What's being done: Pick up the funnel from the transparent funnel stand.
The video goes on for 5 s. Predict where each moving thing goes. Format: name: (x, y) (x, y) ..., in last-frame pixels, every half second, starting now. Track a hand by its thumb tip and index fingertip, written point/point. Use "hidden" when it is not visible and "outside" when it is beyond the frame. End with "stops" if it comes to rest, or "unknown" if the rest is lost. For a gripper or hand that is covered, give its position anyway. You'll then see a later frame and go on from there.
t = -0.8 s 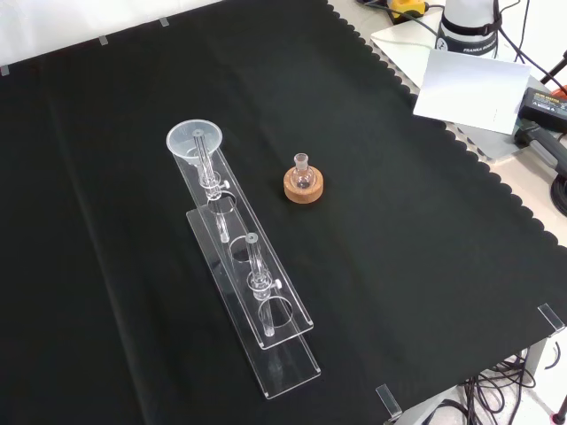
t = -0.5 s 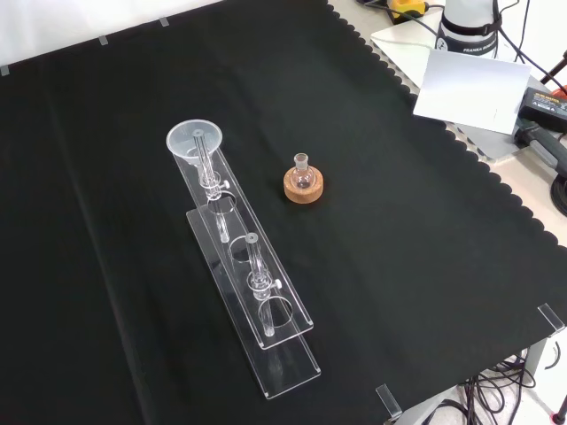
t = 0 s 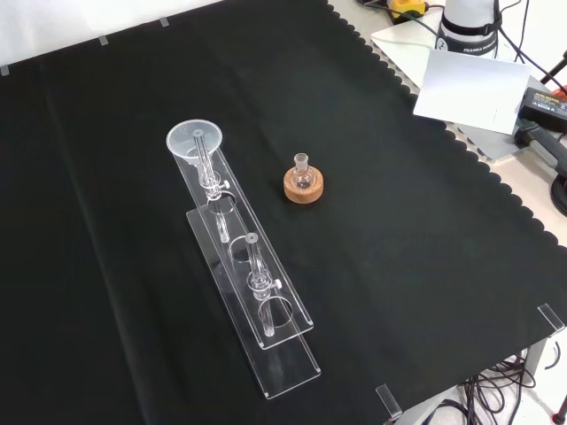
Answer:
white five-fingered robot hand: outside outside outside (233, 45)/(167, 37) (238, 72)/(162, 57) (241, 99)/(160, 92) (245, 122)/(160, 123) (250, 130)/(165, 137) (247, 133)/(162, 143) (249, 134)/(167, 149) (249, 142)/(167, 157)

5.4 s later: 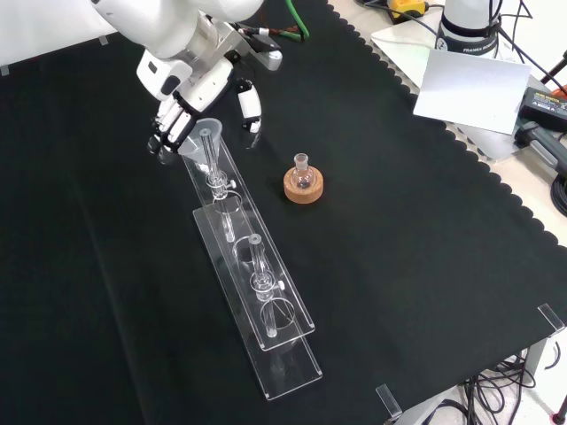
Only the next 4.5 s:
translucent plastic funnel: (198, 144) (201, 144) (203, 144) (205, 140) (209, 131) (209, 105) (220, 80) (241, 72) (265, 74) (284, 78)
white five-fingered robot hand: (249, 148)/(167, 163) (247, 149)/(165, 164) (244, 150)/(162, 165) (243, 149)/(165, 161) (243, 144)/(174, 151) (241, 121)/(172, 122) (253, 97)/(182, 93) (274, 92)/(203, 84) (295, 95)/(227, 86) (314, 96)/(248, 90)

